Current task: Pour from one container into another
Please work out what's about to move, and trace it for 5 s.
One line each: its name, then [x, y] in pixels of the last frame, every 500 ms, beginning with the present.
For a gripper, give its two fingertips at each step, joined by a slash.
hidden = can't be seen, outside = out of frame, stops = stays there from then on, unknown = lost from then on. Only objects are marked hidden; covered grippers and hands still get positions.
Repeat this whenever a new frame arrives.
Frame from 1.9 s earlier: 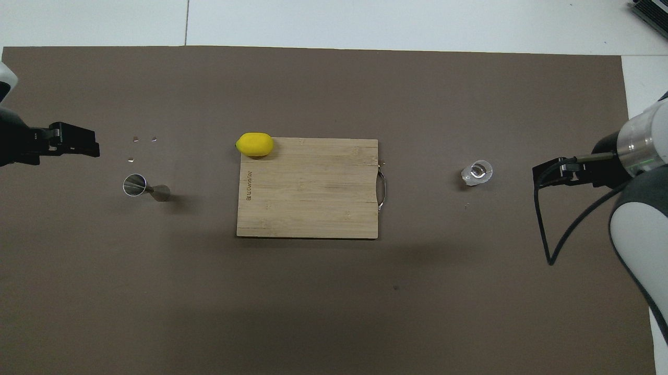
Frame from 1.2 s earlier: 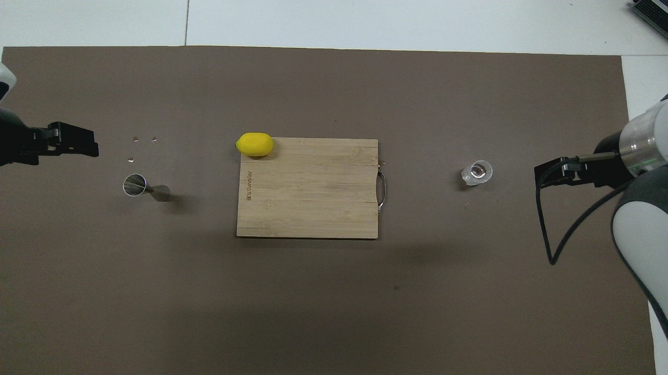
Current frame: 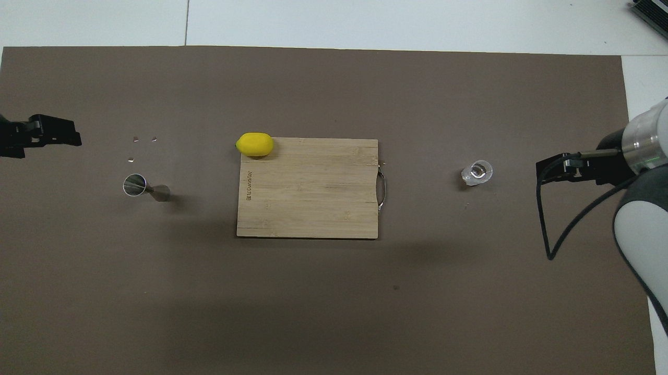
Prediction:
robot's left gripper: [71, 138]/[16, 150] [70, 141]/[20, 154] [65, 146]/[22, 165] [63, 151]/[25, 173] [67, 147]/[36, 174] [70, 144]/[49, 177] [62, 142]/[57, 182] [65, 141]/[63, 183] [78, 147]/[75, 188] [110, 148]/[104, 188] [113, 149]/[109, 191]

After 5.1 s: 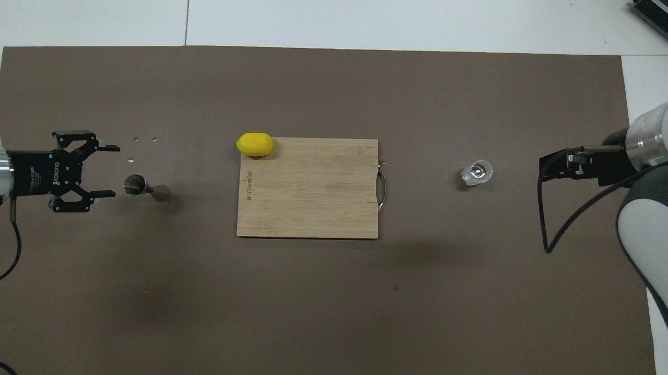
robot's left gripper: [113, 149]/[109, 191] [105, 141]/[106, 184] [97, 145]/[100, 184] [97, 162]/[101, 192] [89, 170]/[95, 188] [97, 180]/[103, 194] [112, 184]/[115, 195] [111, 192]/[115, 187] [110, 196]/[114, 176] [112, 197]/[119, 168] [108, 211]/[114, 172]

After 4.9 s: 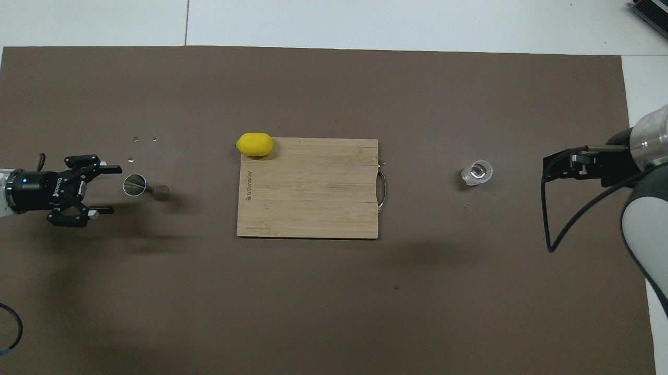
metal jigger: [145, 189] [145, 189] [145, 189] [145, 189] [145, 189] [145, 189] [145, 189] [146, 190] [147, 188] [160, 180] [200, 177]
robot's left gripper: [107, 210]/[114, 171] [117, 212]/[117, 173] [126, 212]/[124, 173] [132, 210]/[131, 171] [137, 208]/[135, 169] [140, 207]/[138, 169] [141, 203]/[140, 172] [143, 198]/[142, 177] [145, 196]/[145, 175] [162, 187]/[163, 164] [215, 185]/[214, 162]
robot's right gripper: [602, 180]/[547, 175] [602, 180]/[547, 175] [602, 180]/[547, 175] [602, 180]/[547, 175] [602, 180]/[547, 175] [602, 180]/[547, 175] [602, 180]/[547, 175] [603, 180]/[548, 175] [602, 180]/[547, 175] [609, 181]/[554, 172] [597, 180]/[549, 154]

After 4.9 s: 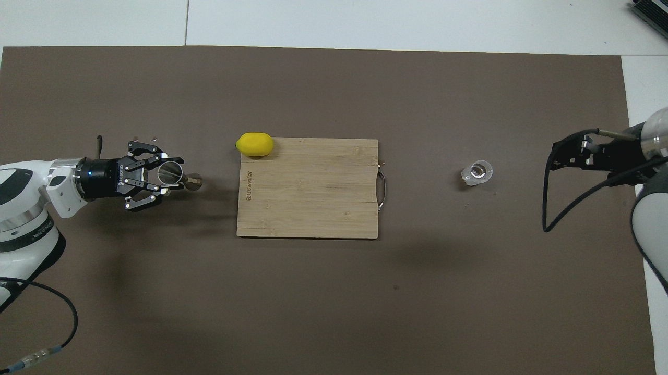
metal jigger: [178, 176] [255, 179] [291, 179] [320, 181] [325, 184] [322, 182] stops
robot's left gripper: [201, 184]/[201, 161] [263, 186]/[260, 163] [313, 184]/[307, 163] [332, 187]/[324, 166] [335, 189]/[328, 169] [336, 189]/[328, 169] [327, 196]/[313, 159] [314, 187]/[298, 150] [285, 188]/[271, 149] [232, 202]/[223, 161] [167, 220]/[164, 178]
robot's right gripper: [603, 179]/[552, 158] [580, 190]/[544, 152] [545, 192]/[529, 149] [532, 187]/[522, 147] [513, 184]/[505, 148] [498, 185]/[492, 150] [486, 194]/[480, 160] [478, 196]/[471, 162] [477, 187]/[474, 168] [482, 181]/[480, 161] [465, 177]/[463, 156]

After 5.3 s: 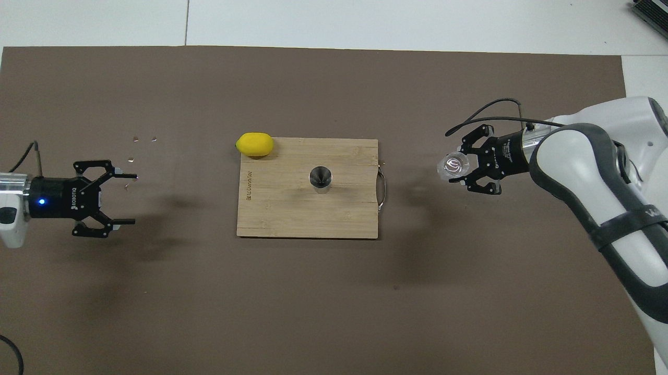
small clear glass: [453, 166] [421, 165] [387, 164] [369, 159] [357, 157] [349, 159] [345, 163] [342, 164] [339, 164] [336, 167] [335, 169]
robot's left gripper: [130, 219]/[132, 177] [82, 218]/[91, 174] [45, 227]/[52, 178] [53, 222]/[46, 174] [86, 213]/[60, 177] [111, 212]/[75, 183] [126, 210]/[80, 194] [126, 208]/[79, 196] [112, 206]/[63, 197] [111, 200]/[61, 193] [110, 187]/[60, 181]
robot's right gripper: [451, 179]/[449, 158] [417, 180]/[414, 159] [390, 178]/[388, 156] [371, 170]/[370, 147] [359, 169]/[357, 147] [355, 172]/[352, 150] [355, 172]/[352, 150] stops

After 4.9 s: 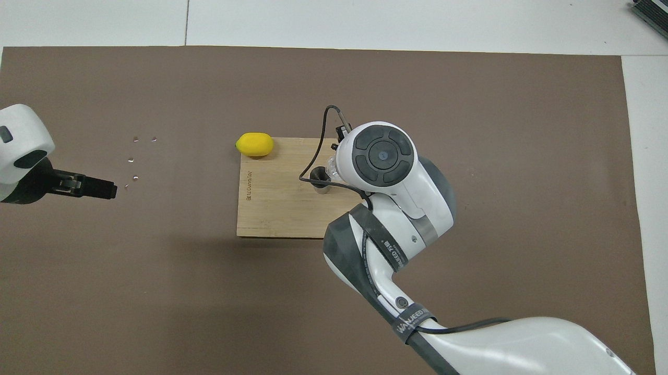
robot's left gripper: [108, 191]/[58, 184] [115, 178]/[66, 172] [117, 173]/[69, 168] [115, 172]/[66, 168] [114, 172]/[65, 168] [114, 171]/[65, 169] [104, 181]/[52, 180] [83, 188]/[26, 189] [70, 196]/[11, 198] stops

